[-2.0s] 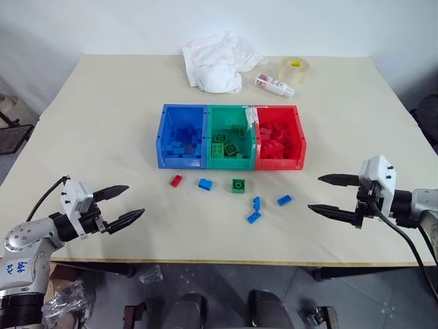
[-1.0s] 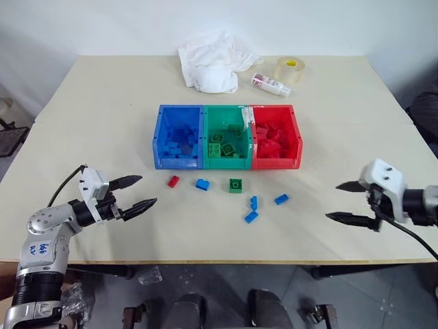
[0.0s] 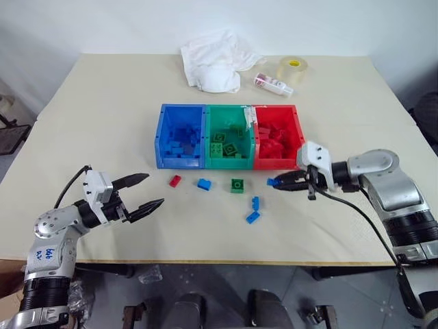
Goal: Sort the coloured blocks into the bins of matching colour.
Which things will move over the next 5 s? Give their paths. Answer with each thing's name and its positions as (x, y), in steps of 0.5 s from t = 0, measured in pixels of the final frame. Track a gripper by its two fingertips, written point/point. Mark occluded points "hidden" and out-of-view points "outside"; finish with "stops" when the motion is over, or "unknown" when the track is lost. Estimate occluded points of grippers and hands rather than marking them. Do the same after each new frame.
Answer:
blue block: (274, 182) (195, 131) (182, 135) (181, 148) (188, 147) (188, 147) (190, 147) (190, 147) (184, 147) (177, 149) (180, 148)
blue block: (253, 217) (249, 217) (248, 217) (247, 217) (253, 217) (253, 217) (254, 217) (253, 215) (202, 136) (173, 134) (171, 137)
green square block: (237, 186) (233, 186) (231, 186) (231, 186) (237, 186) (237, 186) (239, 186) (238, 186) (233, 186) stops
tall blue block: (204, 184) (200, 185) (198, 185) (198, 186) (204, 184) (204, 184) (205, 184) (205, 184) (200, 184) (194, 186) (196, 186)
red block: (174, 181) (170, 182) (168, 183) (168, 183) (174, 181) (174, 181) (177, 181) (176, 181) (170, 182) (164, 184) (166, 184)
left gripper: (149, 175)/(164, 199) (159, 172)/(174, 196) (159, 173)/(174, 197) (159, 173)/(174, 197) (158, 175)/(172, 199) (156, 176)/(170, 201) (157, 186)/(171, 213) (157, 185)/(172, 211) (158, 178)/(173, 202) (159, 176)/(174, 202) (162, 175)/(177, 201)
right gripper: (274, 179)/(272, 186) (198, 128)/(196, 137) (211, 131)/(208, 148) (244, 143)/(240, 169) (315, 193)/(311, 221) (272, 199)/(275, 232) (243, 210)/(253, 238) (245, 213)/(248, 221) (201, 130)/(198, 141) (170, 98)/(159, 116) (204, 120)/(193, 150)

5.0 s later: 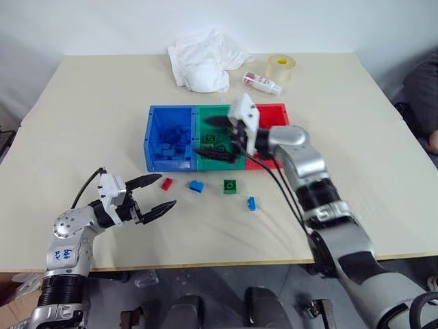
blue block: (180, 148) (186, 147) (188, 147) (190, 147) (185, 147) (180, 149) (183, 148) stops
blue block: (171, 137) (177, 136) (179, 136) (181, 136) (177, 136) (171, 136) (175, 136) stops
blue block: (251, 204) (256, 204) (258, 203) (259, 202) (233, 165) (175, 151) (181, 144) (186, 139) stops
green square block: (230, 186) (235, 186) (236, 186) (238, 186) (235, 186) (229, 186) (232, 186) (236, 186) (237, 186) (236, 185) (231, 171)
tall blue block: (196, 186) (202, 185) (204, 184) (205, 184) (201, 184) (196, 186) (199, 186) (203, 184) stops
red block: (166, 184) (172, 182) (174, 181) (177, 181) (172, 182) (166, 184) (170, 182) (174, 181) stops
left gripper: (162, 175)/(177, 201) (162, 182)/(174, 209) (161, 181)/(173, 207) (163, 182)/(175, 209) (163, 182)/(175, 208) (165, 178)/(178, 204) (165, 181)/(178, 207) (164, 184)/(176, 211) (163, 183)/(174, 210) (161, 188)/(174, 215) (161, 188)/(174, 215)
right gripper: (204, 120)/(193, 150) (273, 179)/(271, 210) (278, 186)/(275, 213) (254, 194)/(252, 208) (229, 159)/(224, 174) (175, 114)/(163, 139) (228, 149)/(221, 177) (278, 181)/(272, 209) (273, 182)/(266, 208) (239, 178)/(232, 201) (229, 163)/(223, 179)

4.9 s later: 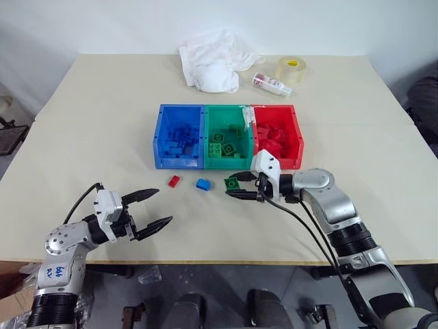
green square block: (232, 184) (228, 131) (230, 132) (233, 132) (236, 132) (239, 132) (239, 132) (238, 132) stops
tall blue block: (203, 184) (201, 185) (202, 185) (204, 184) (207, 184) (209, 184) (211, 185) (213, 185) (202, 163) (191, 140) (194, 140)
left gripper: (159, 190)/(173, 217) (165, 183)/(178, 210) (165, 185)/(177, 211) (164, 183)/(176, 210) (180, 182)/(193, 210) (198, 180)/(211, 208) (211, 176)/(223, 198) (216, 179)/(223, 193) (198, 163)/(208, 183) (179, 146)/(193, 174) (167, 166)/(182, 190)
right gripper: (229, 177)/(225, 193) (229, 122)/(219, 142) (252, 137)/(241, 167) (298, 177)/(292, 206) (294, 176)/(289, 206) (292, 176)/(286, 206) (294, 176)/(285, 207) (291, 176)/(282, 206) (289, 173)/(280, 204) (286, 171)/(279, 202) (283, 171)/(275, 202)

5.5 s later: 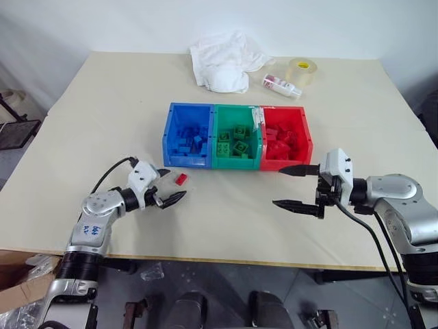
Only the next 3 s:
red block: (181, 179) (182, 178) (225, 170) (263, 141) (278, 131) stops
left gripper: (170, 171)/(187, 191) (180, 173)/(187, 181) (226, 167)/(229, 174) (264, 135)/(270, 144) (268, 118)/(278, 133) (207, 141)/(218, 159) (154, 164)/(164, 182)
right gripper: (279, 171)/(272, 202) (280, 170)/(272, 200) (290, 167)/(280, 198) (300, 171)/(286, 201) (302, 167)/(287, 197) (297, 167)/(285, 197) (297, 171)/(287, 200)

